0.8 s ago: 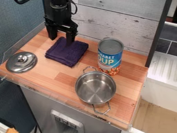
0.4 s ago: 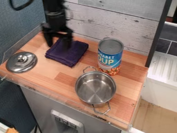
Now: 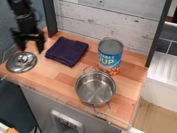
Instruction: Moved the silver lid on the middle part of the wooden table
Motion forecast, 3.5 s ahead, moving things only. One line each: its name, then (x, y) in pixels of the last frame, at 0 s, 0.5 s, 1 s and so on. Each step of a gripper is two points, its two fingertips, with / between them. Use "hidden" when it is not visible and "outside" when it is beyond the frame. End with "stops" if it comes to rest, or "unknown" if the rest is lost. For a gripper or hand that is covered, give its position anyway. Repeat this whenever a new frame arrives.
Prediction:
silver lid: (22, 62) (22, 62) (22, 62) (24, 62) (37, 66) (52, 73) (59, 78) (64, 82)
black robot gripper: (23, 51)/(40, 53) (12, 56)/(30, 58) (12, 60)/(24, 61) (20, 61)/(26, 61) (33, 65)/(39, 66) (45, 68)/(54, 72) (46, 69)/(59, 75) (47, 69)/(64, 77)

